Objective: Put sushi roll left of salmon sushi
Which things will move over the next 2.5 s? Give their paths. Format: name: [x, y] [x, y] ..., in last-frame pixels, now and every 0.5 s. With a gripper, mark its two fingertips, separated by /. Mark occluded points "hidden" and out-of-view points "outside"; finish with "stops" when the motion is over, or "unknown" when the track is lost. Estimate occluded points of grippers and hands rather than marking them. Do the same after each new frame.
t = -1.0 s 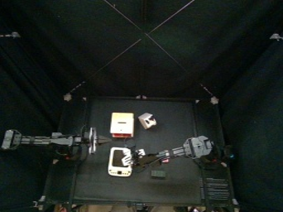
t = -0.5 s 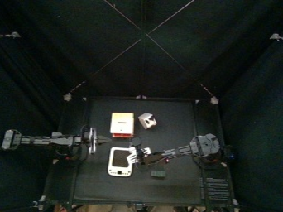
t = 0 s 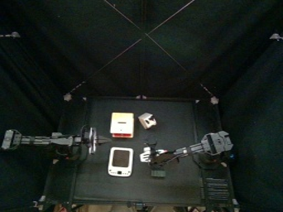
robot's right gripper: [143, 155]/[150, 154] [149, 156]/[156, 155] [147, 156]/[156, 155] [147, 156]/[156, 155] [148, 153]/[157, 152] [149, 152]/[158, 150]

